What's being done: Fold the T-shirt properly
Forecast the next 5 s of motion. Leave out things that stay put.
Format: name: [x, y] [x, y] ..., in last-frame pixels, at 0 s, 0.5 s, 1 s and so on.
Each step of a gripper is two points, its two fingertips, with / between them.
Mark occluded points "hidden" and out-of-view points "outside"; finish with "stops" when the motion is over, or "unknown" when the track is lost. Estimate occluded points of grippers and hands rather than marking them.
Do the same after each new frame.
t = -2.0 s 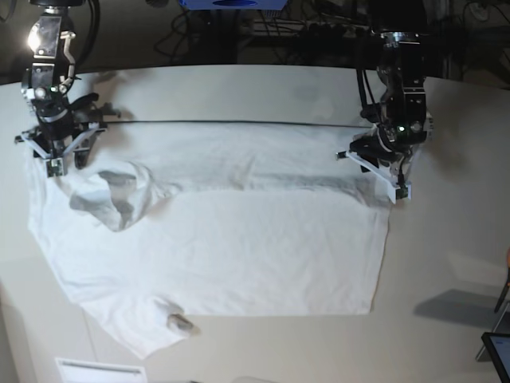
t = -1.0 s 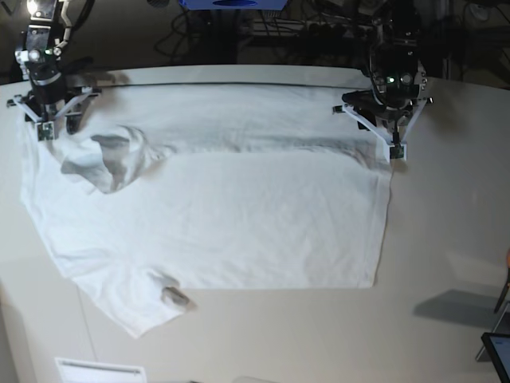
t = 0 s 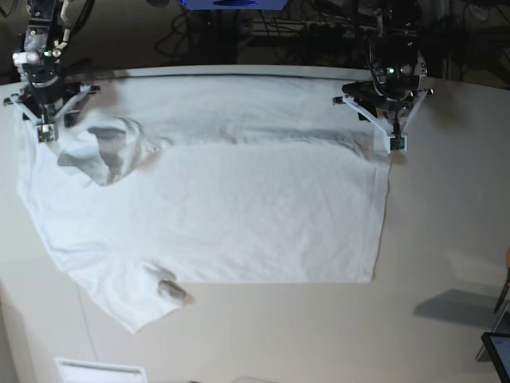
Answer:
robot's left gripper: [378, 107]/[364, 108] [394, 115]/[380, 117] [404, 193]/[389, 197] [415, 188]/[401, 192] [416, 178]/[402, 182] [438, 171]/[425, 176] [439, 174]/[425, 180] [419, 224]/[406, 229] [405, 261]/[383, 273] [379, 271]/[355, 284] [374, 271]/[357, 280]
robot's right gripper: [73, 124]/[55, 125] [52, 138]/[34, 138] [55, 220]/[37, 223] [56, 268]/[35, 266] [77, 271]/[58, 265] [65, 266]/[46, 259] [74, 262]/[55, 255] [69, 258]/[68, 257] stops

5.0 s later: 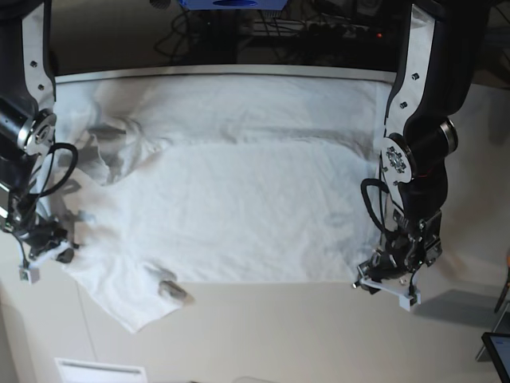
white T-shirt: [199, 184] [201, 186] [200, 187] [195, 182] [190, 178] [187, 172] [184, 168] [183, 164] stops
robot's left gripper: [374, 271]/[357, 280] [362, 268]/[360, 268] [368, 250]/[367, 250] [378, 247]/[377, 246] [376, 227]/[374, 227] [371, 202]/[369, 202] [367, 198]/[365, 198] [369, 200]/[368, 199] [365, 195]/[363, 194] stops
robot's right gripper: [72, 258]/[70, 258] [73, 265]/[71, 265] [69, 275]/[67, 275] [56, 274]/[54, 273] [43, 268]/[41, 267] [45, 245]/[43, 244] [32, 254]/[30, 253] [38, 232]/[36, 232] [42, 226]/[32, 225] [29, 265]/[6, 260] [102, 281]/[81, 281]

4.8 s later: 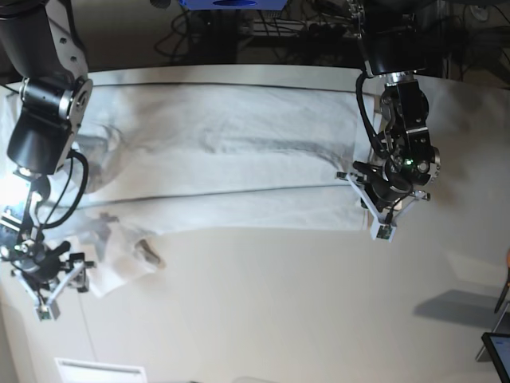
white T-shirt: [183, 164] [183, 164] [183, 164] [183, 163] [184, 162] [185, 161] [186, 159] [188, 157] [189, 153] stops
robot's left gripper: [365, 198]/[363, 197] [365, 197]/[363, 197] [365, 197]/[363, 197] [365, 198]/[364, 198] [365, 200]/[364, 200] [365, 200]/[364, 200] [368, 207]/[366, 207] [362, 210]/[360, 210] [366, 196]/[365, 195] [348, 185]/[347, 184] [362, 189]/[361, 188]
robot's right gripper: [88, 286]/[65, 288] [107, 294]/[86, 293] [115, 276]/[94, 274] [118, 275]/[116, 275] [109, 274]/[108, 274] [96, 266]/[94, 266] [78, 255]/[77, 255] [67, 214]/[65, 215] [55, 182]/[53, 183] [48, 164]/[47, 164] [66, 167]/[64, 167]

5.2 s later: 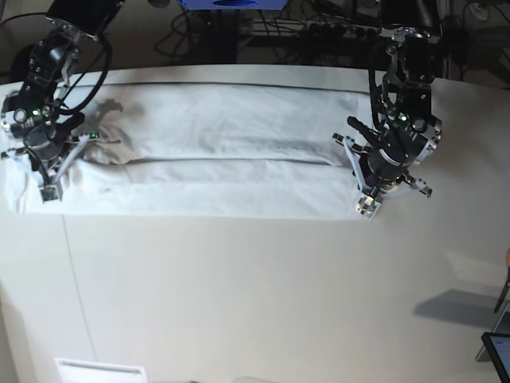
robot's left gripper: [364, 181]/[362, 180] [363, 170]/[362, 169] [365, 161]/[363, 160] [370, 174]/[353, 163] [380, 202]/[362, 195] [303, 179]/[303, 179] [310, 165]/[310, 165] [331, 185]/[331, 185] [356, 170]/[356, 170] [375, 187]/[375, 187] [431, 163]/[414, 161]
robot's right gripper: [66, 167]/[64, 167] [65, 166]/[63, 166] [56, 167]/[54, 167] [44, 155]/[25, 154] [20, 165]/[1, 162] [47, 177]/[46, 177] [58, 172]/[58, 172] [53, 171]/[53, 171] [53, 170]/[53, 170] [50, 168]/[50, 168] [47, 165]/[47, 165]

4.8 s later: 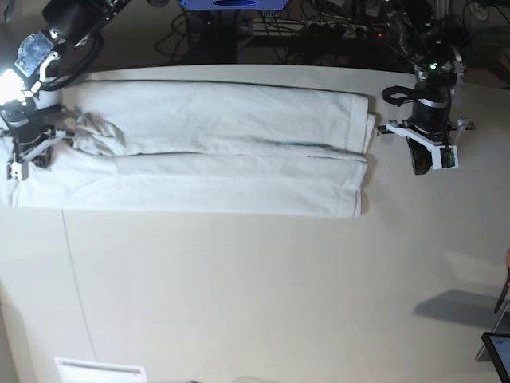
white T-shirt: [182, 148] [182, 148] [182, 148] [182, 147] [182, 147] [175, 147] [159, 149] [143, 150] [135, 149] [131, 149] [130, 148]
robot's left gripper: [413, 167]/[411, 167] [452, 152]/[420, 150] [404, 157]/[377, 155] [362, 168]/[337, 163] [344, 159]/[339, 159] [351, 169]/[345, 167] [282, 175]/[276, 172] [216, 173]/[210, 170] [204, 170]/[198, 167] [191, 163]/[186, 160] [173, 169]/[154, 156]

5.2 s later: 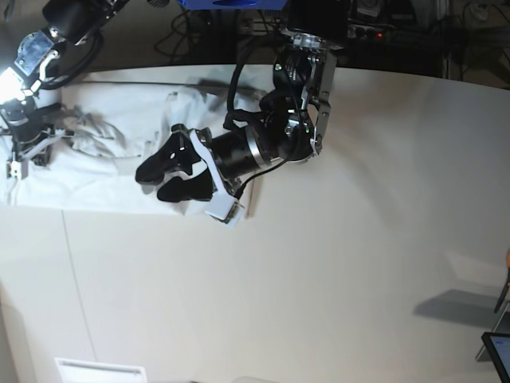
white T-shirt: [130, 148] [130, 148] [130, 148] [130, 148] [130, 148] [130, 148] [130, 148] [130, 148] [138, 147] [145, 146] [186, 150]
robot's left gripper: [159, 185]/[141, 168] [212, 168]/[212, 168] [223, 155]/[223, 155] [221, 154]/[221, 154] [228, 156]/[228, 156] [228, 156]/[228, 156] [229, 155]/[229, 155] [231, 154]/[231, 154] [244, 157]/[244, 157] [241, 151]/[241, 151] [291, 154]/[291, 154]
robot's right gripper: [47, 164]/[47, 164] [47, 163]/[46, 163] [47, 164]/[46, 164] [47, 180]/[28, 179] [133, 169]/[132, 170] [186, 154]/[185, 155] [190, 181]/[190, 181] [174, 192]/[174, 192] [146, 206]/[146, 206] [36, 185]/[36, 185] [33, 153]/[14, 154]

